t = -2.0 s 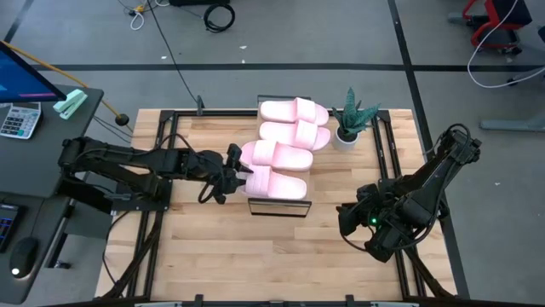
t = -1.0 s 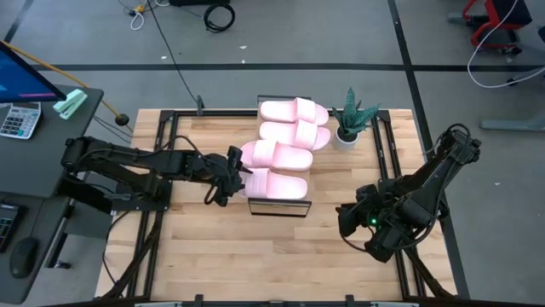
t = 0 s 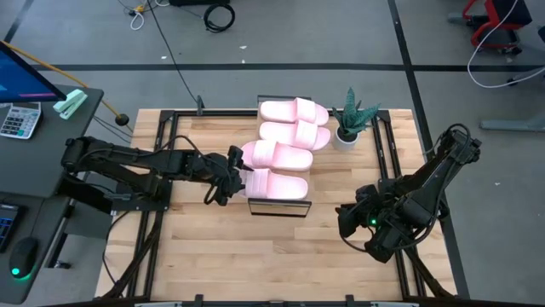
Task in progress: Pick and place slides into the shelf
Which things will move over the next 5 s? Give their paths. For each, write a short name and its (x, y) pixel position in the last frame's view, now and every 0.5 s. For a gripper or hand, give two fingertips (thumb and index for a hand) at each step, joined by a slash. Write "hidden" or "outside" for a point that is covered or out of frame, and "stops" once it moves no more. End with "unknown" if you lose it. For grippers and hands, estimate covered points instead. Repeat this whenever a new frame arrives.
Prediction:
robot's left gripper: (254, 170)/(248, 186) (251, 164)/(247, 179) (235, 148)/(234, 165) (231, 170)/(234, 183) (239, 171)/(239, 179) (243, 161)/(243, 161) (233, 144)/(233, 144) (195, 152)/(195, 152) (194, 153)/(194, 153) (203, 162)/(203, 162) (194, 161)/(194, 161)
robot's right gripper: (336, 209)/(341, 206) (336, 209)/(341, 206) (336, 209)/(341, 206) (337, 211)/(342, 207) (345, 205)/(346, 203) (355, 166)/(355, 166) (353, 152)/(353, 152) (350, 149)/(350, 149) (347, 152)/(347, 152) stops

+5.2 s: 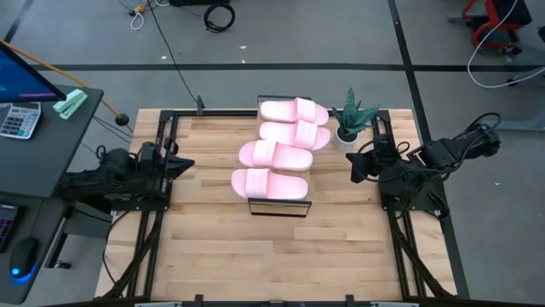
robot's left gripper: (195, 162)/(195, 162) (204, 168)/(204, 168) (208, 171)/(208, 171) (211, 172)/(211, 172) (213, 178)/(213, 178) stops
robot's right gripper: (346, 155)/(346, 155) (346, 156)/(346, 156) (346, 156)/(346, 156) (346, 157)/(346, 157) (346, 158)/(346, 158) (354, 154)/(354, 154) (348, 175)/(348, 175) (344, 176)/(344, 176) (344, 171)/(344, 171) (351, 165)/(351, 165) (348, 170)/(348, 170)

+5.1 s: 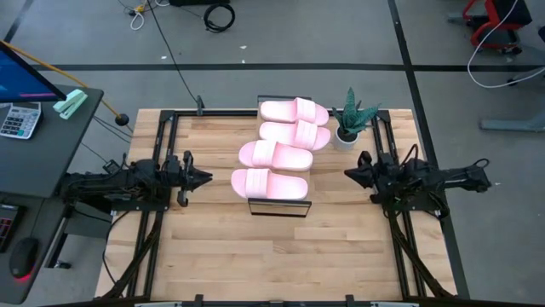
robot's right gripper: (346, 172)/(346, 172) (341, 177)/(341, 177) stops

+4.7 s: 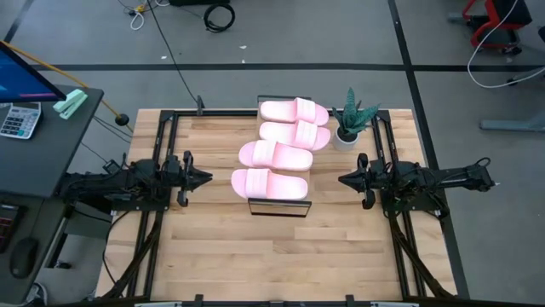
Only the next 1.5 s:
human hand: outside (0, 265)/(9, 258) (1, 259)/(14, 250) (1, 256)/(17, 245)

